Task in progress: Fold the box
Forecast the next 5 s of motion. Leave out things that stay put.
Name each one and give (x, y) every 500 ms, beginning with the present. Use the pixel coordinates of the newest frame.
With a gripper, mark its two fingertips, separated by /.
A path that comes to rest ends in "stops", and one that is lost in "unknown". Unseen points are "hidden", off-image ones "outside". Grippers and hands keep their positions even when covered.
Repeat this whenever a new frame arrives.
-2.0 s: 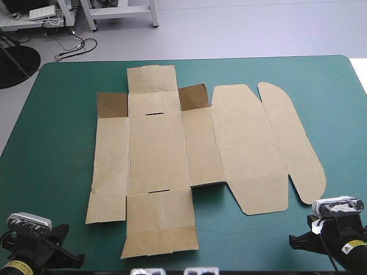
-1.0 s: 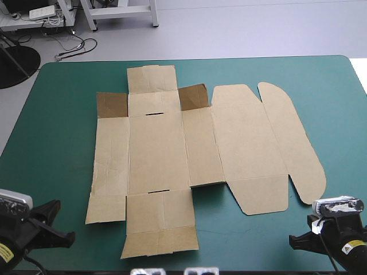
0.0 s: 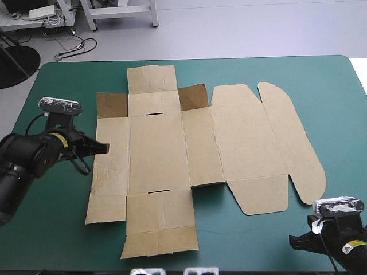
brown cardboard box: (201, 159) (201, 159) (201, 159) (201, 159) (201, 159) (201, 159) (202, 159) (193, 151) (187, 145) (199, 160) (211, 170)
left gripper: (90, 148)/(93, 151) (80, 149)/(75, 156) (86, 158)/(77, 166) (96, 169)/(86, 178) (102, 175)/(95, 183) (110, 172)/(105, 180) (122, 168)/(120, 172) (116, 153)/(115, 155) (110, 133)/(108, 134) (129, 120)/(128, 119) (150, 111)/(149, 109)

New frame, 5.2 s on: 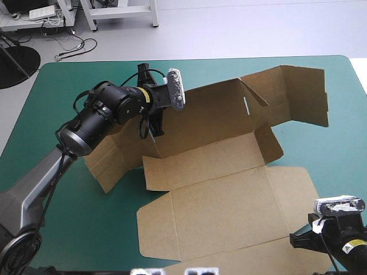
brown cardboard box: (215, 172) (211, 180) (213, 185) (214, 189) (214, 189) (210, 189) (205, 189) (205, 190) (204, 191) (200, 192) (199, 192)
left gripper: (158, 109)/(158, 107) (177, 107)/(177, 105) (183, 121)/(183, 118) (186, 135)/(186, 132) (185, 134)/(185, 132) (183, 133)/(183, 131) (180, 132)/(180, 130) (182, 133)/(182, 131) stops
right gripper: (310, 238)/(312, 236) (310, 237)/(312, 235) (311, 188)/(314, 185) (313, 124)/(315, 121) (293, 99)/(294, 96) (286, 114)/(288, 112) (282, 130)/(283, 128) (269, 147)/(271, 145) (261, 157)/(263, 155) (261, 156)/(263, 155) (261, 162)/(266, 165)

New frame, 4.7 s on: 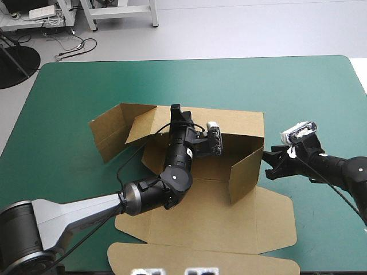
brown cardboard box: (198, 192) (199, 192) (201, 191) (209, 191) (209, 191) (210, 191) (211, 190) (211, 190) (207, 190) (205, 189) (204, 188)
left gripper: (183, 132)/(183, 130) (183, 132)/(183, 130) (187, 131)/(187, 128) (192, 129)/(192, 127) (195, 134)/(196, 119) (169, 117)/(170, 107) (142, 99)/(144, 94) (105, 93)/(107, 93) (53, 110)/(55, 113) (50, 116)/(51, 118) (48, 119)/(49, 121)
right gripper: (261, 156)/(264, 156) (261, 165)/(268, 171) (255, 163)/(265, 170) (265, 145)/(274, 155) (267, 143)/(275, 154) (269, 143)/(277, 152) (271, 142)/(279, 151) (270, 141)/(279, 149) (262, 137)/(273, 142) (252, 124)/(262, 127) (253, 110)/(264, 111)

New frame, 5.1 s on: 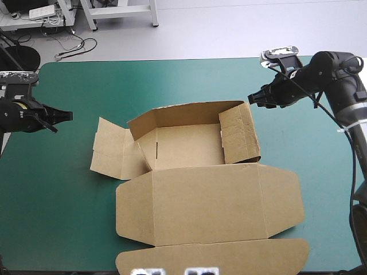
brown cardboard box: (204, 188) (204, 188) (204, 188) (204, 189) (204, 169) (195, 136) (198, 124) (208, 124) (218, 123) (217, 124) (209, 121)
left gripper: (49, 119)/(50, 121) (53, 117)/(54, 120) (54, 117)/(55, 120) (51, 113)/(52, 116) (25, 104)/(26, 106) (53, 89)/(54, 91) (77, 83)/(78, 85) (99, 81)/(100, 84) (122, 80)/(122, 82) (133, 80)/(133, 83) (139, 82)/(139, 85)
right gripper: (257, 106)/(268, 108) (259, 129)/(270, 130) (248, 137)/(258, 136) (241, 138)/(249, 138) (257, 116)/(262, 117) (268, 80)/(272, 82) (272, 68)/(276, 70) (273, 67)/(277, 70) (274, 67)/(278, 69) (265, 67)/(269, 69) (249, 65)/(254, 67)

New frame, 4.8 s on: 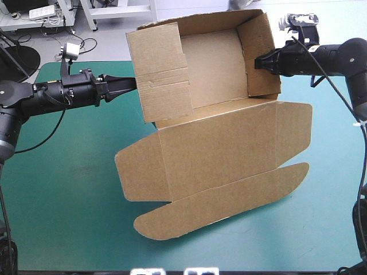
brown cardboard box: (213, 123) (205, 119) (195, 122) (185, 125) (179, 135) (178, 156) (179, 179) (182, 186) (182, 188) stops
left gripper: (138, 82)/(138, 85) (139, 83)/(139, 86) (136, 88)/(135, 92) (132, 93)/(130, 99) (129, 97)/(123, 103) (132, 111)/(124, 115) (135, 128)/(128, 130) (137, 137)/(129, 139) (137, 130)/(127, 131) (136, 123)/(125, 124) (129, 125)/(118, 126)
right gripper: (255, 65)/(259, 68) (243, 64)/(248, 66) (233, 67)/(238, 69) (223, 71)/(228, 73) (220, 83)/(224, 84) (222, 103)/(226, 104) (224, 124)/(229, 123) (222, 128)/(229, 127) (222, 119)/(232, 119) (221, 111)/(235, 110) (221, 106)/(238, 105)

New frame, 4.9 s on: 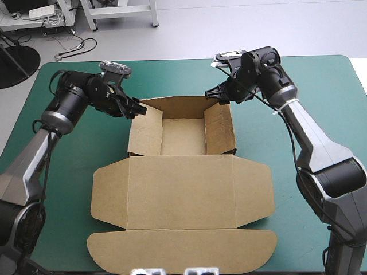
brown cardboard box: (182, 190) (182, 190) (182, 190) (188, 189) (228, 176) (285, 157) (292, 159) stops
left gripper: (135, 117)/(123, 117) (103, 159)/(97, 160) (71, 200)/(70, 202) (54, 236)/(57, 239) (59, 254)/(61, 256) (56, 252)/(58, 254) (54, 250)/(56, 253) (57, 249)/(59, 251) stops
right gripper: (221, 104)/(238, 103) (222, 116)/(237, 114) (223, 127)/(236, 125) (228, 132)/(237, 130) (270, 121)/(275, 121) (340, 114)/(349, 114) (348, 130)/(360, 129) (335, 155)/(342, 154) (321, 186)/(325, 184) (310, 234)/(312, 232) (310, 237)/(313, 235)

